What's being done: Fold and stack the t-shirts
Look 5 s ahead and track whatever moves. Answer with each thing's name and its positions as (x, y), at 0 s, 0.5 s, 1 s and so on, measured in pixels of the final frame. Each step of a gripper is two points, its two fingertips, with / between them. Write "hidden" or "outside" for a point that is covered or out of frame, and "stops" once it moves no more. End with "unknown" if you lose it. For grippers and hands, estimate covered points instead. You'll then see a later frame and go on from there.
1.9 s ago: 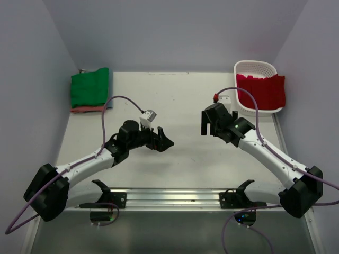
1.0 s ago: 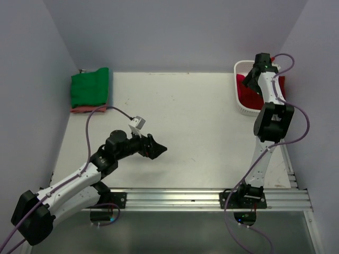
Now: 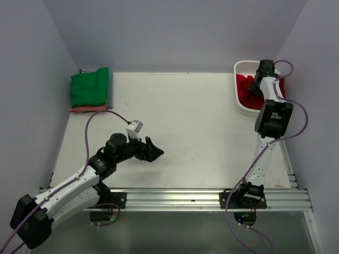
dark red t-shirt: (262, 93) (243, 96) (192, 117) (161, 138) (177, 148) (181, 151) stops
robot's left gripper: (150, 146)/(163, 151) (150, 146)/(163, 151) (141, 143)/(155, 145) (123, 139)/(138, 138) (141, 148)/(155, 150) (153, 155)/(166, 160) (167, 157)/(182, 167) (167, 168)/(181, 181) (169, 169)/(182, 184) (167, 172)/(174, 179) (167, 166)/(176, 175)
robot's right gripper: (254, 94)/(254, 94) (259, 76)/(259, 76) (199, 100)/(199, 100) (179, 112)/(179, 112) (197, 129)/(209, 131) (204, 125)/(216, 127) (206, 131)/(215, 133) (207, 134)/(216, 135) (209, 135)/(217, 136) stops

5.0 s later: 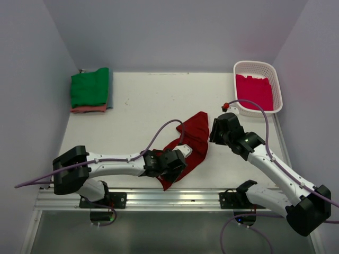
dark red t-shirt: (181, 151) (181, 151) (181, 151) (180, 151) (164, 154) (159, 144) (160, 141) (158, 139) (154, 142) (152, 146) (152, 147)
robot's left gripper: (167, 166)/(176, 175) (171, 172)/(173, 174) (171, 174)/(171, 174) (165, 144)/(165, 144) (153, 116)/(153, 116) (151, 85)/(151, 85) (146, 94)/(146, 94) (129, 111)/(129, 111) (121, 114)/(121, 114) (123, 118)/(123, 118) (122, 119)/(122, 119)
robot's right gripper: (211, 135)/(217, 136) (211, 136)/(217, 136) (212, 135)/(217, 136) (211, 135)/(218, 136) (194, 124)/(204, 125) (170, 117)/(179, 117) (169, 130)/(178, 129) (175, 112)/(183, 112) (172, 122)/(178, 121) (169, 126)/(176, 124) (170, 138)/(171, 138)

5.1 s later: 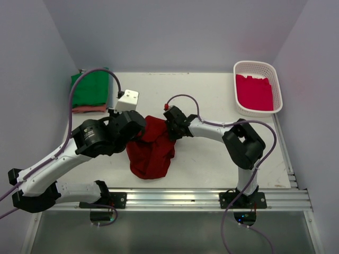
dark red t-shirt: (151, 147) (157, 141) (159, 136) (169, 138) (174, 131) (166, 112) (164, 212) (166, 171) (167, 162) (171, 145) (174, 128)
robot's left gripper: (122, 120)/(122, 120) (116, 118)/(116, 118) (93, 92)/(93, 92) (58, 91)/(58, 91) (108, 58)/(108, 58) (82, 95)/(82, 95) (16, 179)/(16, 179) (113, 96)/(113, 96) (113, 94)/(113, 94) (121, 77)/(121, 77) (111, 55)/(129, 54)
robot's right gripper: (171, 138)/(171, 138) (187, 106)/(187, 106) (227, 95)/(227, 95) (297, 103)/(297, 103) (227, 77)/(227, 77) (254, 97)/(254, 97) (301, 124)/(301, 124) (215, 111)/(215, 111) (214, 103)/(214, 103) (216, 81)/(216, 81) (217, 79)/(233, 81)

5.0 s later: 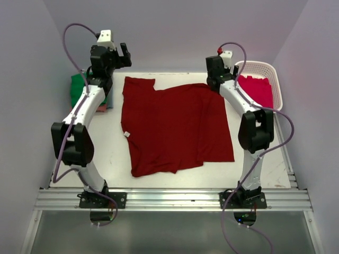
robot's left gripper: (111, 56)/(129, 55) (142, 110)/(142, 110) (143, 137)/(143, 137) (137, 138)/(137, 138) (132, 134)/(132, 134) (126, 120)/(133, 120) (133, 145)/(140, 146) (137, 147)/(143, 148) (140, 146)/(145, 147) (143, 147)/(143, 147) (142, 145)/(142, 145)
robot's right gripper: (218, 79)/(233, 81) (221, 105)/(221, 105) (218, 129)/(218, 129) (219, 134)/(219, 134) (224, 133)/(224, 133) (225, 127)/(232, 128) (216, 134)/(225, 135) stops

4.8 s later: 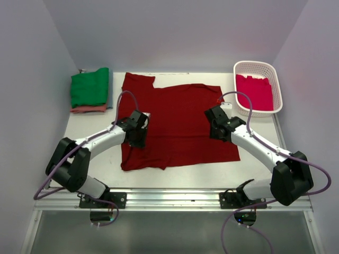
robot's left gripper: (142, 146)/(142, 146) (136, 145)/(136, 145) (136, 147)/(136, 147) (134, 159)/(134, 159) (121, 155)/(138, 156) (126, 136)/(143, 135) (122, 138)/(135, 136) (128, 140)/(128, 140) (117, 141)/(117, 141) (100, 145)/(113, 139) (130, 145)/(140, 144)
robot's right gripper: (216, 135)/(225, 135) (217, 135)/(225, 136) (220, 137)/(229, 137) (223, 139)/(232, 140) (211, 140)/(215, 140) (203, 139)/(208, 139) (204, 141)/(209, 141) stops

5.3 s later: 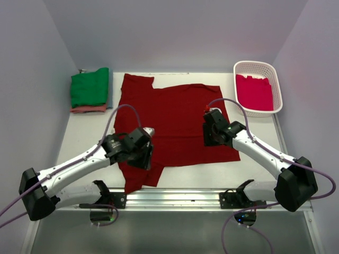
robot's left gripper: (140, 165)/(149, 167) (126, 183)/(136, 188) (121, 187)/(132, 193) (129, 186)/(135, 188) (136, 183)/(137, 184) (133, 174)/(134, 174) (132, 171)/(132, 171) stops
robot's right gripper: (205, 143)/(210, 142) (205, 143)/(210, 142) (205, 143)/(210, 143) (204, 144)/(210, 143) (205, 143)/(214, 142) (227, 152)/(236, 156) (233, 153)/(240, 158) (235, 155)/(239, 158) (233, 155)/(237, 158) (231, 156)/(236, 159) (229, 159)/(235, 163)

